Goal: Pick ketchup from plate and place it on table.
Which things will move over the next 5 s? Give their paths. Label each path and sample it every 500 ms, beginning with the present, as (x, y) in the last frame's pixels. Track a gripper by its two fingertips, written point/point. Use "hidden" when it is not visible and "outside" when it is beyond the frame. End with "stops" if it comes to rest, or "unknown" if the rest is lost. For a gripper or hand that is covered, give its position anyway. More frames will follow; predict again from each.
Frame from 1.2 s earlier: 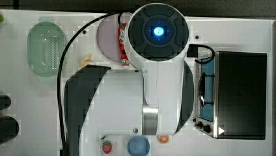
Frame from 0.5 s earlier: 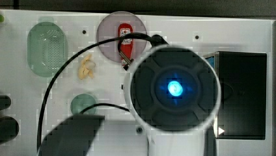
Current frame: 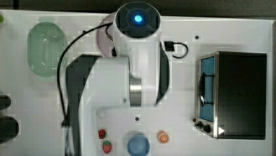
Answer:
red ketchup bottle: hidden hidden hidden (125, 44) (124, 42) (123, 40) (123, 40) hidden hidden hidden (153, 85)
gripper: (144, 76)/(124, 61) (140, 71)/(121, 64) (138, 54)/(120, 51) (133, 51)/(116, 51) (132, 50)/(116, 50) (131, 45)/(119, 44) (134, 44)/(121, 43) (145, 35)/(129, 31) (165, 58)/(148, 52) (168, 88)/(154, 82) (158, 101)/(146, 93)

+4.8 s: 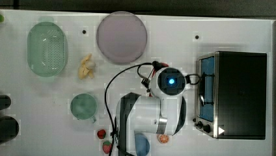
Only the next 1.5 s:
red ketchup bottle: (157, 84) (147, 87) (142, 89) (141, 89)
gripper: (164, 94)/(151, 87) (152, 98)/(140, 90) (153, 94)/(137, 84) (156, 92)/(139, 79)

